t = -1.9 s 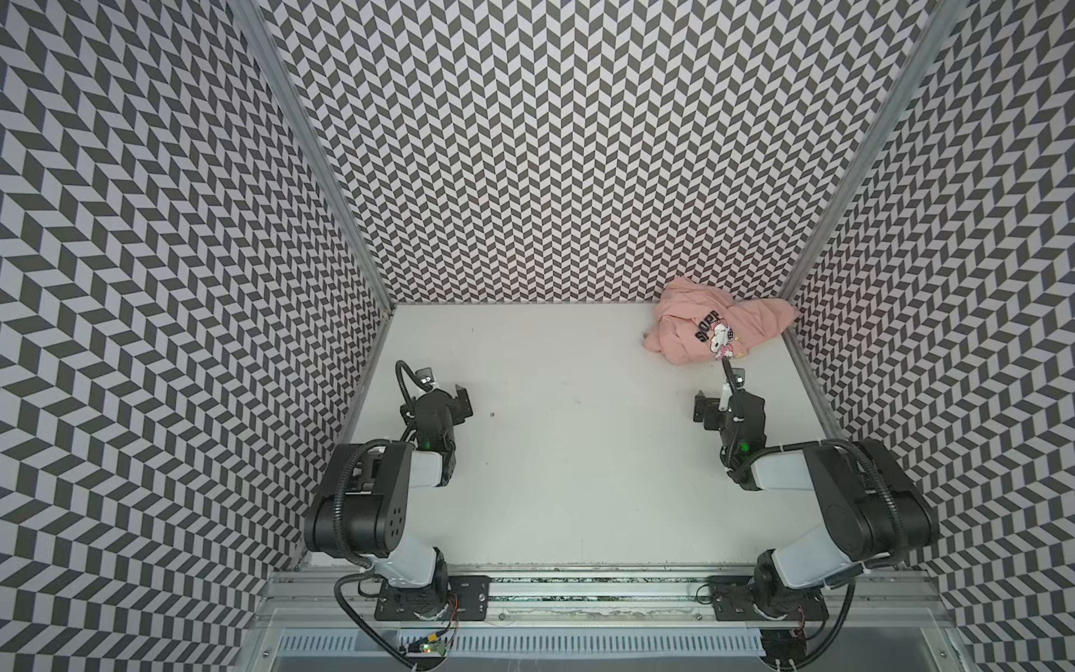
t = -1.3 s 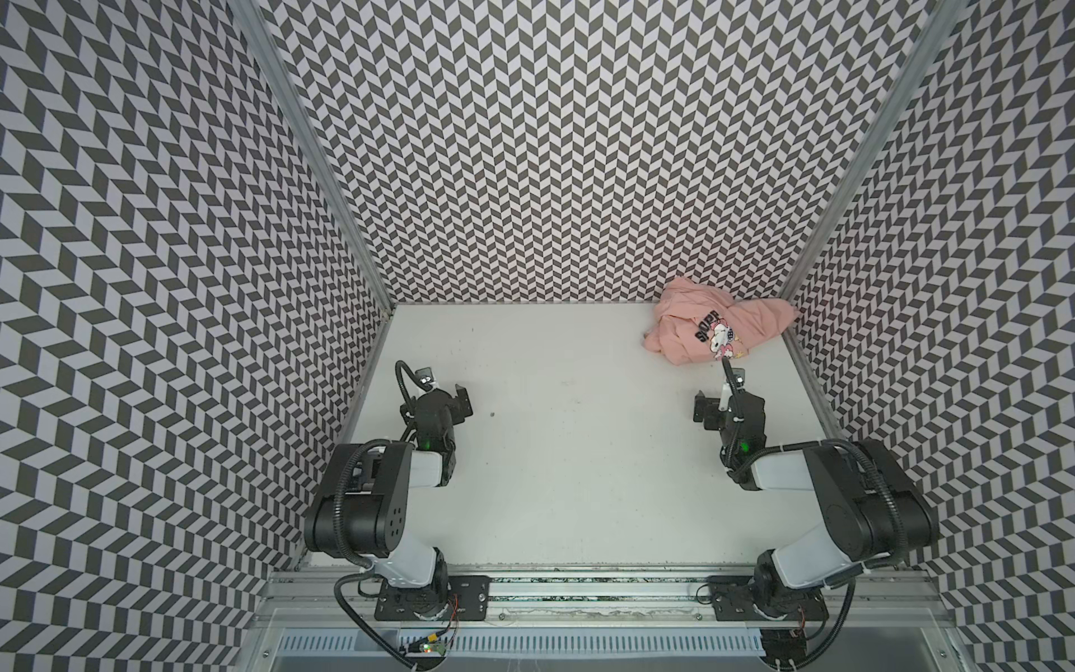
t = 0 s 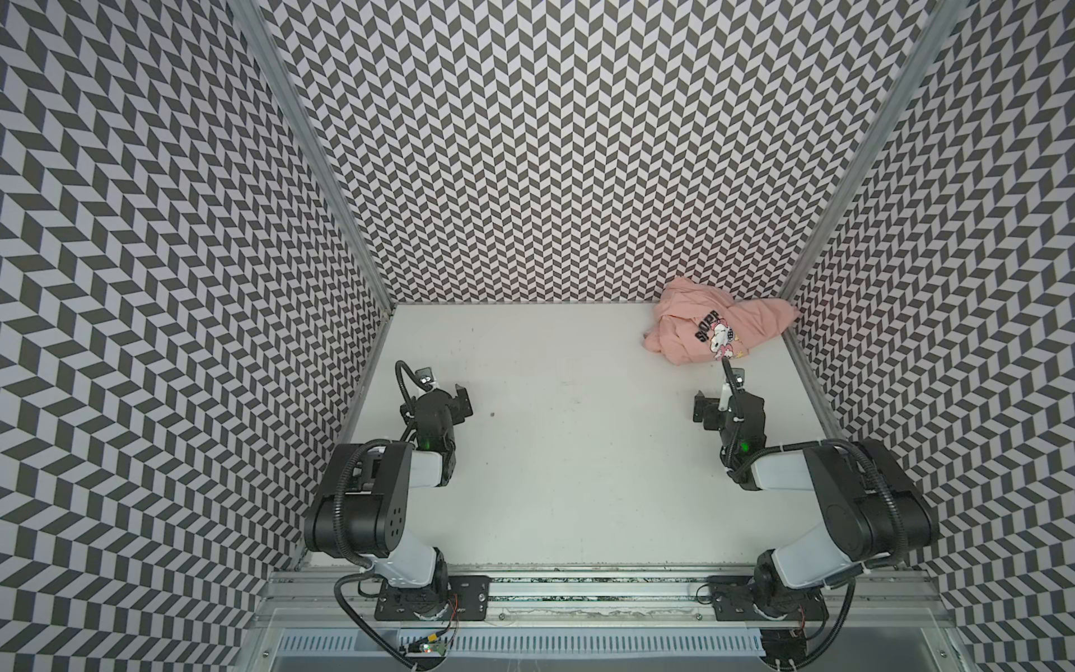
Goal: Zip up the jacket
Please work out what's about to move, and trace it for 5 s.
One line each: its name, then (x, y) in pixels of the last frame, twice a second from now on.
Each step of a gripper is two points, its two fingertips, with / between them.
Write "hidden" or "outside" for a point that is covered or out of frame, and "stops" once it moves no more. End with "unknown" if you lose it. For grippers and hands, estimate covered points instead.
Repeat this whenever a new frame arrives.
pink jacket with floral lining: (710, 324) (710, 324) (710, 324) (710, 324) (670, 333) (603, 348) (591, 415) (593, 413) (596, 417) (596, 426) (596, 428)
robot's left gripper: (417, 398)/(456, 387) (400, 387)/(440, 369) (469, 390)/(497, 367) (527, 447)/(560, 435) (516, 425)/(547, 409) (510, 354)/(539, 335) (496, 415)/(526, 396) (540, 452)/(572, 440) (568, 451)/(568, 451) (555, 476)/(555, 476) (555, 477)/(556, 477)
robot's right gripper: (703, 390)/(744, 392) (727, 365)/(771, 376) (692, 333)/(726, 344) (672, 324)/(704, 334) (675, 329)/(675, 329) (640, 271)/(640, 271) (637, 376)/(668, 379) (635, 384)/(665, 388) (653, 406)/(683, 411) (577, 330)/(611, 320) (589, 358)/(601, 354)

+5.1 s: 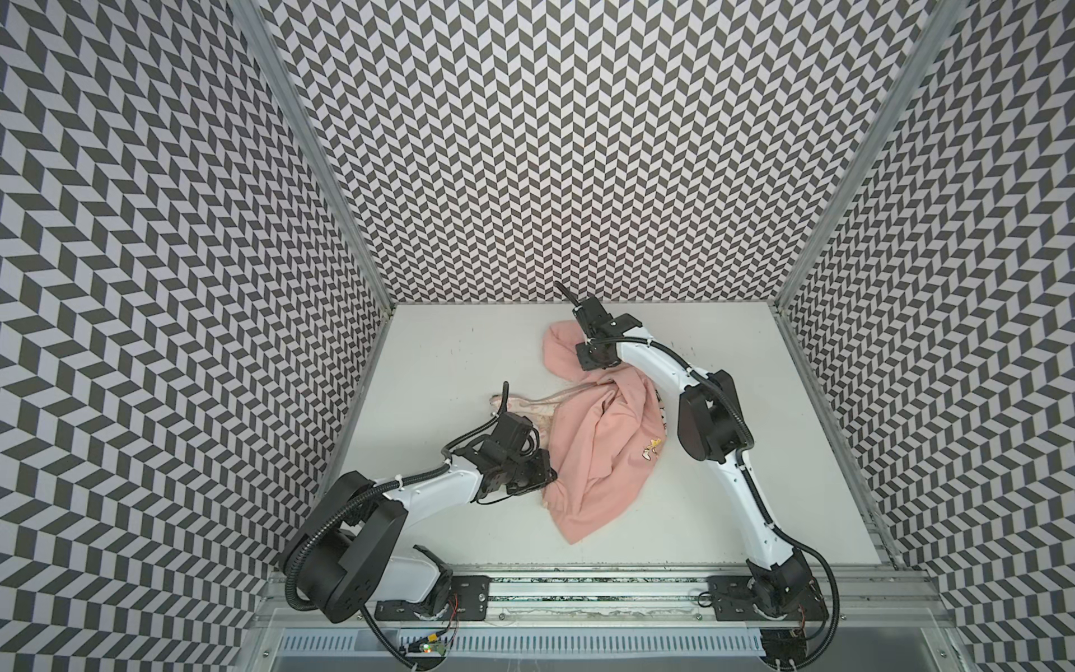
pink jacket with floral lining: (596, 428) (591, 411) (610, 410) (630, 408) (628, 417) (625, 422) (629, 421) (641, 422) (643, 422) (651, 423) (665, 430)
robot's left gripper: (555, 477)/(555, 477) (544, 464)/(544, 463) (516, 400)/(516, 399) (583, 482)/(583, 482) (585, 477)/(610, 481) (509, 419)/(534, 404) (492, 395)/(514, 374) (504, 376)/(524, 356) (543, 362)/(555, 355) (607, 352)/(608, 352) (646, 478)/(661, 495)
robot's right gripper: (593, 355)/(597, 354) (592, 266)/(592, 266) (675, 217)/(675, 217) (714, 302)/(735, 316) (684, 333)/(713, 347) (656, 395)/(685, 404) (694, 406)/(716, 417) (695, 369)/(719, 384) (684, 364)/(708, 376) (684, 379)/(704, 389) (687, 379)/(710, 395)

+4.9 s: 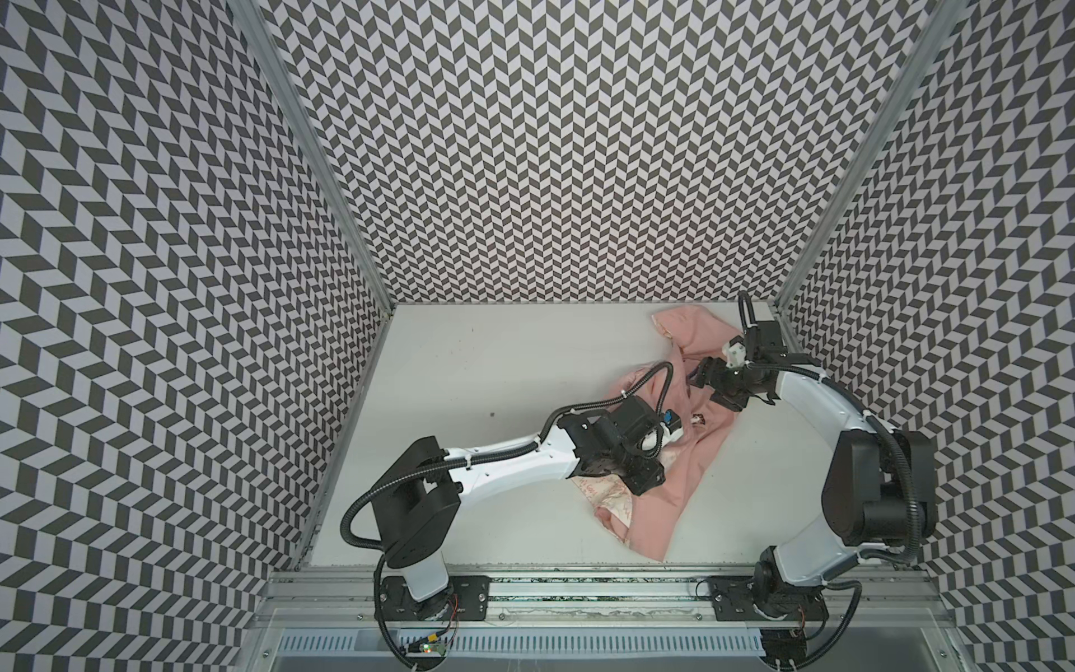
pink jacket with floral lining: (665, 430) (663, 430) (660, 430) (657, 430) (658, 430) (656, 430) (654, 429) (625, 413) (552, 376) (550, 377) (558, 385)
robot's left gripper: (653, 469)/(664, 482) (617, 448)/(643, 471) (620, 449)/(647, 457) (653, 456)/(667, 459) (690, 482)/(702, 487) (622, 436)/(649, 441) (619, 417)/(643, 419) (591, 372)/(591, 372) (545, 370)/(545, 370) (545, 364)/(545, 364) (540, 397)/(540, 397)
robot's right gripper: (687, 378)/(710, 393) (688, 380)/(708, 393) (683, 400)/(690, 405) (687, 409)/(688, 410) (683, 400)/(685, 401) (685, 392)/(708, 406) (670, 369)/(687, 380) (646, 346)/(646, 346) (627, 349)/(632, 353) (622, 362)/(643, 375) (634, 333)/(659, 349)

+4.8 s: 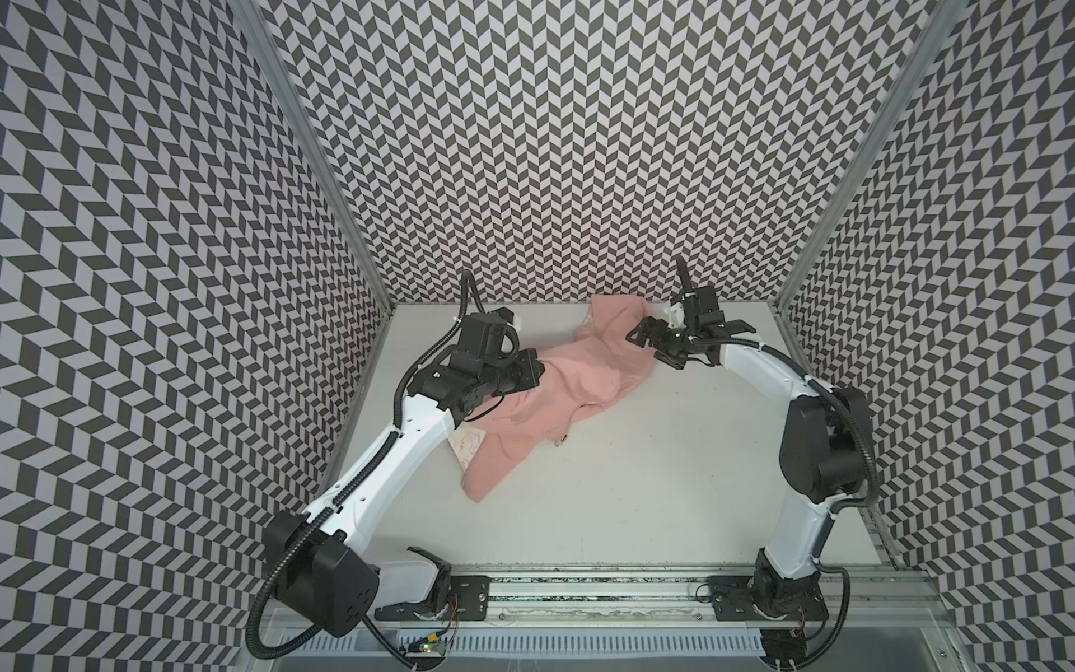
pink jacket with floral lining: (553, 385) (565, 386) (577, 388) (582, 398) (580, 404) (579, 405) (581, 405) (574, 411) (579, 408) (591, 401) (596, 401)
robot's left gripper: (544, 368)/(544, 368) (540, 405)/(540, 405) (527, 391)/(527, 391) (529, 401)/(529, 401) (531, 399)/(531, 399) (530, 407)/(530, 407) (535, 411)/(535, 411) (535, 425)/(535, 425) (535, 423)/(535, 423) (555, 409)/(556, 408) (534, 402)/(534, 402)
robot's right gripper: (631, 335)/(655, 351) (636, 350)/(649, 360) (679, 333)/(679, 333) (694, 320)/(714, 337) (630, 362)/(656, 375) (633, 373)/(635, 373) (676, 339)/(692, 347) (615, 395)/(639, 396) (649, 396)/(649, 396) (728, 325)/(729, 325) (673, 314)/(697, 320)

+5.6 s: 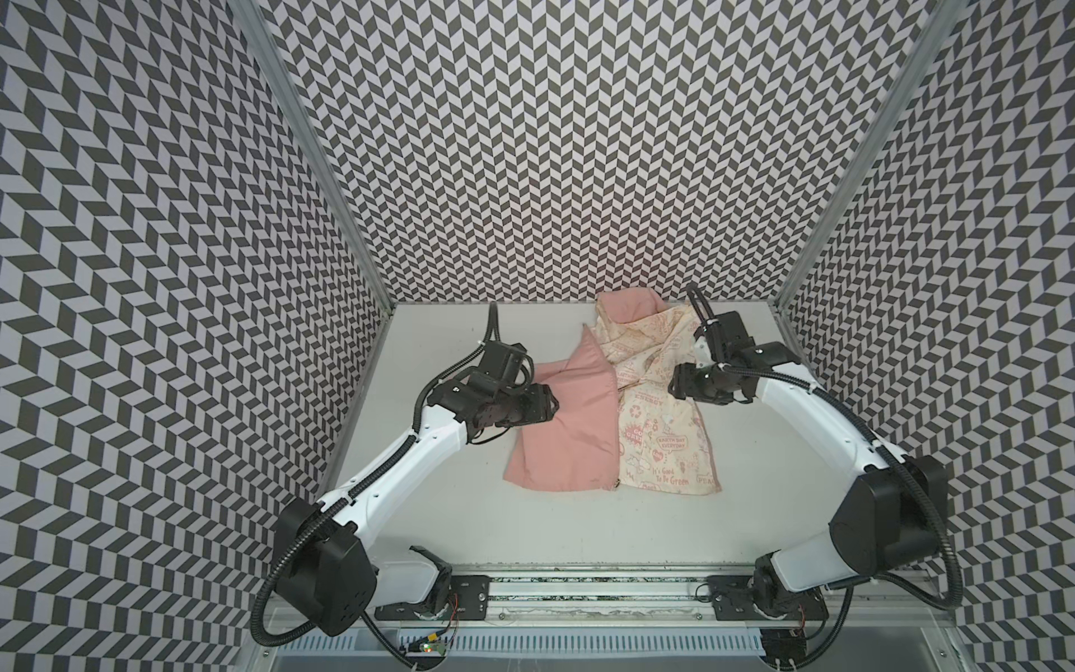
robot's left gripper: (534, 410)/(558, 406) (567, 469)/(590, 466) (580, 486)/(605, 482) (598, 494)/(622, 490) (604, 505)/(629, 499) (598, 490)/(622, 484) (568, 488)/(593, 479) (559, 504)/(581, 487) (560, 494)/(580, 474) (557, 486)/(576, 467) (551, 487)/(571, 468)
robot's right gripper: (669, 388)/(693, 391) (633, 443)/(655, 446) (634, 439)/(657, 444) (677, 437)/(703, 448) (679, 443)/(705, 456) (652, 443)/(676, 453) (597, 447)/(620, 454) (575, 448)/(599, 455) (577, 451)/(597, 458) (578, 453)/(591, 459) (577, 466)/(588, 472)

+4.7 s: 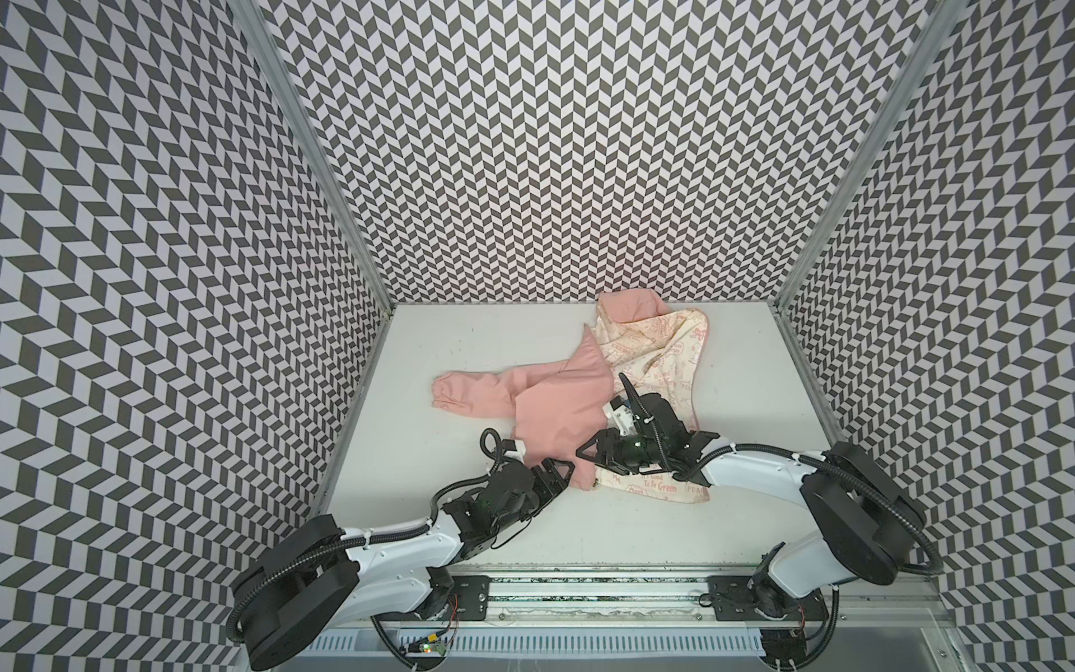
robot's left gripper: (553, 484)/(572, 466) (551, 487)/(571, 469) (553, 483)/(574, 468) (564, 466)/(581, 452) (569, 424)/(583, 411) (575, 411)/(584, 406) (580, 413)/(586, 411) (585, 414)/(588, 412) (587, 414)/(591, 411) (598, 415)/(602, 413) (609, 414)/(613, 413)
robot's right gripper: (576, 453)/(587, 459) (576, 473)/(587, 479) (574, 464)/(576, 465) (561, 418)/(561, 418) (566, 412)/(566, 412) (578, 402)/(578, 402) (578, 401)/(578, 401) (580, 401)/(580, 401) (583, 399)/(583, 399) (595, 400)/(595, 400) (599, 400)/(599, 400)

